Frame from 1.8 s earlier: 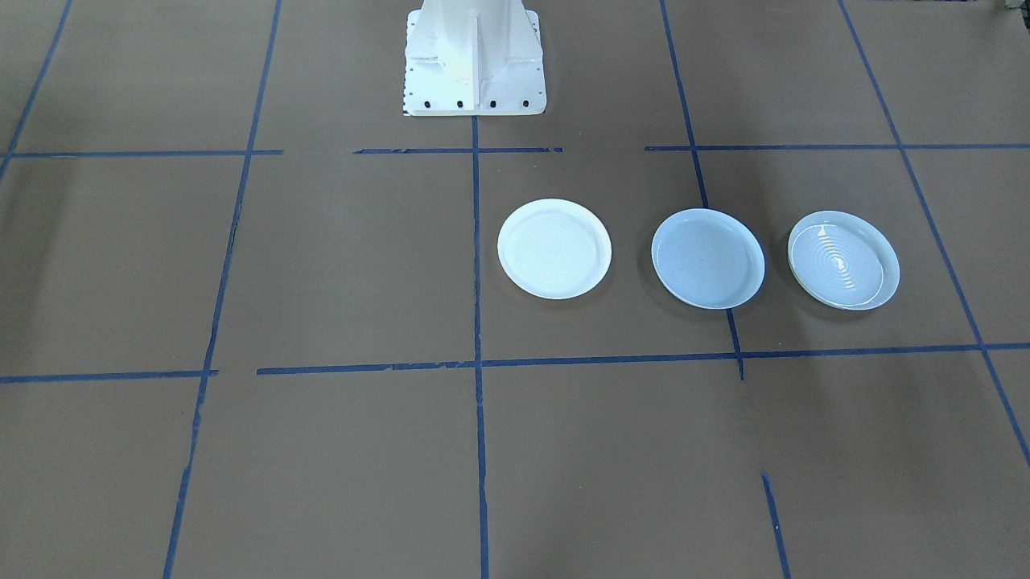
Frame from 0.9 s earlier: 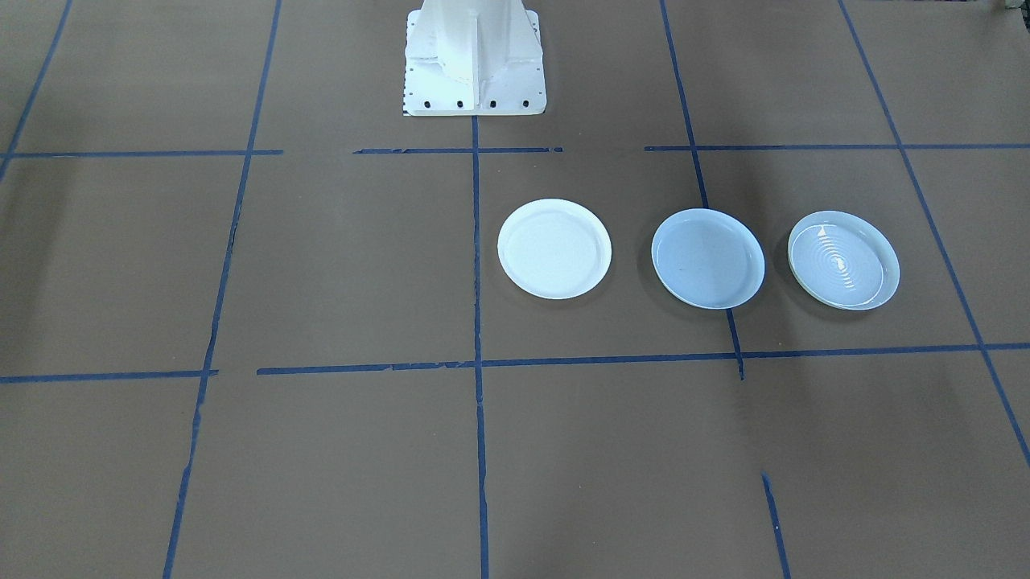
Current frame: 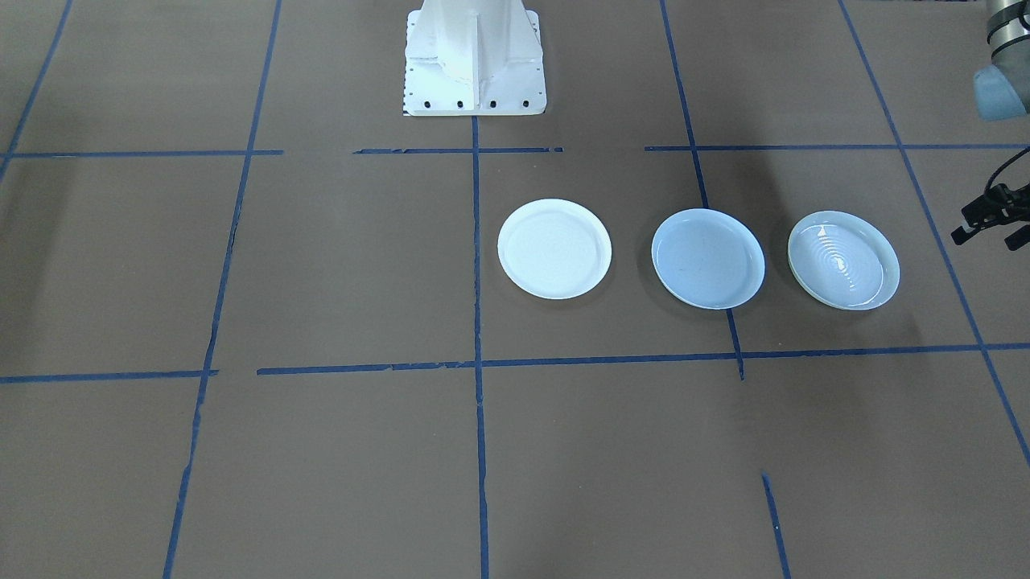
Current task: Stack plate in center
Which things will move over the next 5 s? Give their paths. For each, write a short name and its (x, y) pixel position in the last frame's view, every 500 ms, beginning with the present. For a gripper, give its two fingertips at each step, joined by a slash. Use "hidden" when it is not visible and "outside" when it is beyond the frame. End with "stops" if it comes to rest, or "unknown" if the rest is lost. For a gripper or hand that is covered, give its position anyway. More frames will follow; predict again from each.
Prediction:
light blue plate: (843, 261) (843, 261) (843, 261) (841, 259) (835, 252) (833, 244) (866, 227) (845, 225) (780, 236) (755, 244) (729, 251)
black gripper: (956, 240)/(1009, 246) (905, 253)/(956, 258) (888, 258)/(928, 263) (877, 259)/(907, 263) (877, 254)/(894, 257) (881, 247)/(886, 249) (915, 233)/(920, 234) (895, 228)/(900, 229) (828, 232)/(834, 234) (805, 234)/(812, 236) (781, 236)/(790, 239)

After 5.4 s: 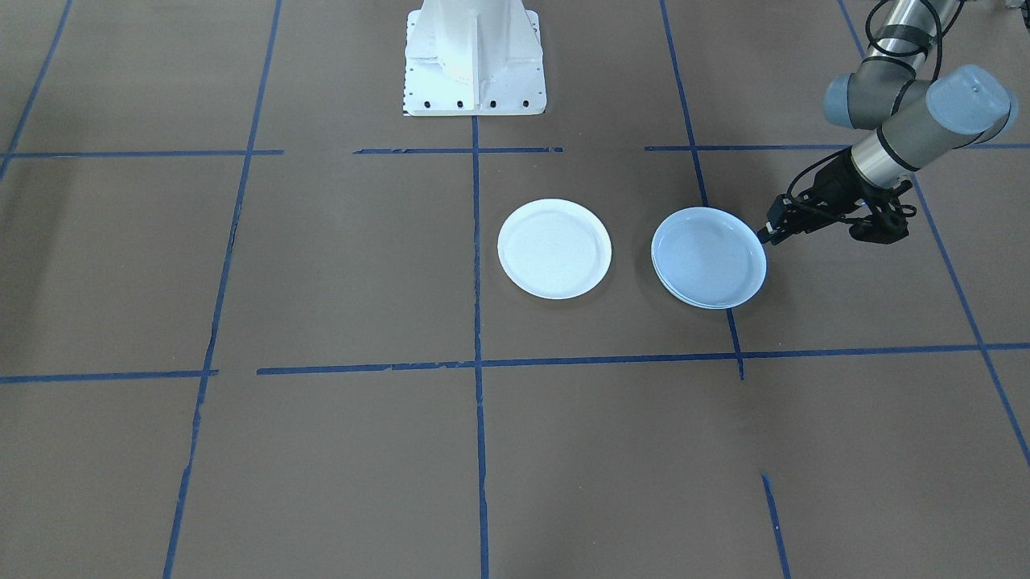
white plate: (554, 248) (554, 248) (554, 248) (554, 248) (554, 248) (555, 244) (559, 236) (564, 228) (612, 230) (681, 237) (706, 240)
black gripper: (761, 238)/(772, 241) (746, 214)/(780, 221) (695, 214)/(738, 219) (624, 225)/(670, 226) (585, 238)/(626, 237) (588, 242)/(616, 242) (601, 230)/(620, 231) (614, 219)/(623, 220) (666, 221)/(672, 223) (734, 230)/(741, 232) (761, 230)/(768, 232)

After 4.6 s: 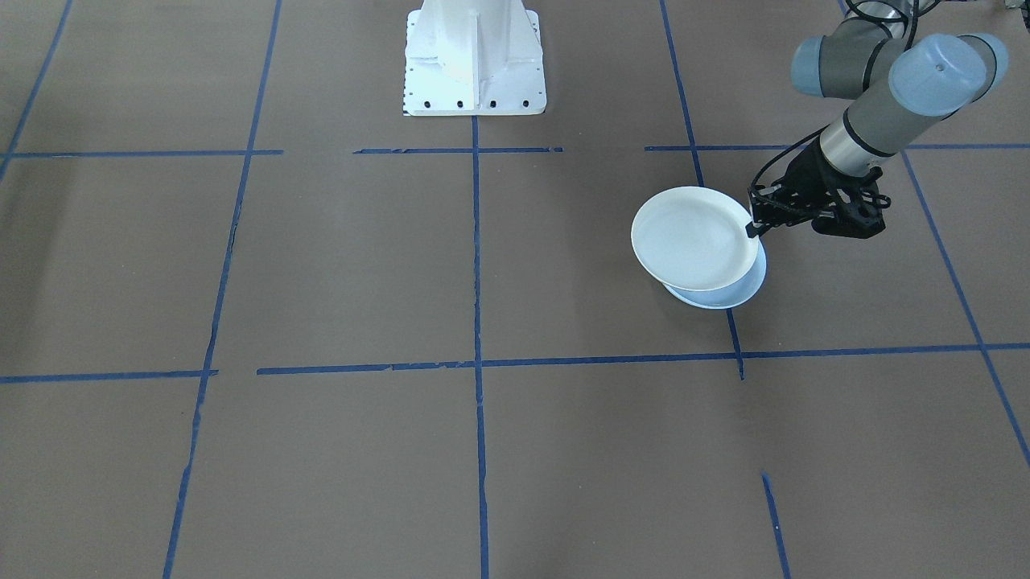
white plate: (695, 238) (709, 241) (708, 254) stops
black gripper: (748, 232)/(755, 233) (765, 230)/(771, 232) (758, 226)/(800, 233) outside outside outside outside outside outside outside outside

